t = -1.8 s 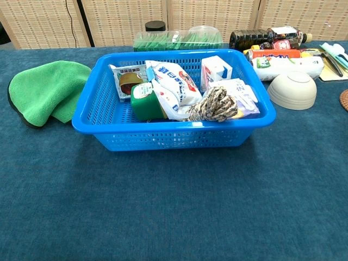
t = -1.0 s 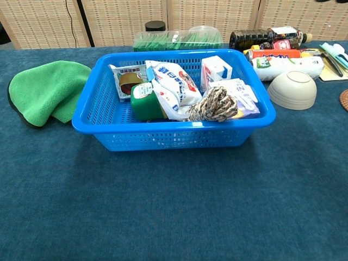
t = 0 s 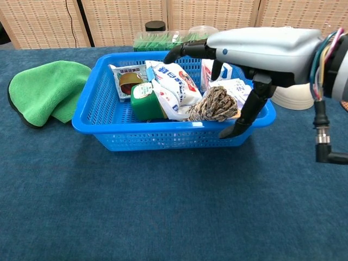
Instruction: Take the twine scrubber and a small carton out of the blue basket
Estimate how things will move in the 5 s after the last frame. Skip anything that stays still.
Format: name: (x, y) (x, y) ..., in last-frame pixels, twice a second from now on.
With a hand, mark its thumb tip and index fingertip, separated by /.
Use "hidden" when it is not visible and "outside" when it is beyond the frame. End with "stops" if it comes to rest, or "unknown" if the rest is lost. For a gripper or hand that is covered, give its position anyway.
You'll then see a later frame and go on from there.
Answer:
braided twine bundle: (212, 107) (212, 107) (210, 100) (210, 96) (226, 64) (264, 21) hidden hidden hidden hidden (302, 41)
green container with yellow lid: (150, 101) (150, 101) (150, 101) (150, 101) (150, 101) (150, 101) (146, 103) (141, 108) (139, 110) stops
five-fingered robot hand: (220, 136)/(165, 62) (214, 128)/(173, 76) (213, 113)/(189, 87) (211, 102)/(198, 94) (234, 40)/(223, 39) outside outside outside outside outside outside

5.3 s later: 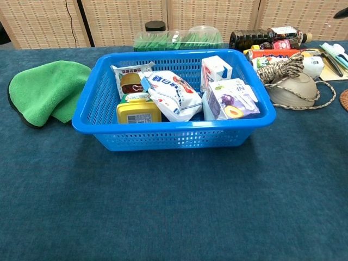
small white milk carton: (215, 77) (215, 77) (215, 77) (215, 77) (215, 77) (215, 77) (215, 77) (215, 76) (211, 69) (220, 31) (280, 3)
five-fingered robot hand: (334, 17)/(313, 0) (296, 21)/(265, 0) (245, 38)/(213, 0) (217, 58)/(188, 11) (216, 73)/(189, 30) (222, 80)/(196, 47) (223, 82)/(199, 59) (221, 80)/(202, 61) (214, 72)/(199, 50) (223, 25)/(208, 9) outside

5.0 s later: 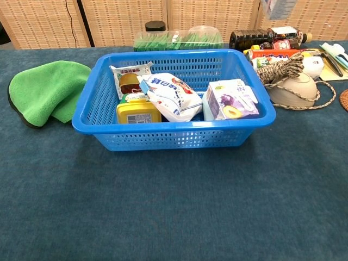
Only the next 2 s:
small white milk carton: (280, 3) (322, 49) (333, 86) (323, 103) (332, 111)
five-fingered robot hand: outside (330, 51)/(312, 24) (347, 87)/(326, 58) (347, 89)/(317, 57) (347, 73)/(318, 33)

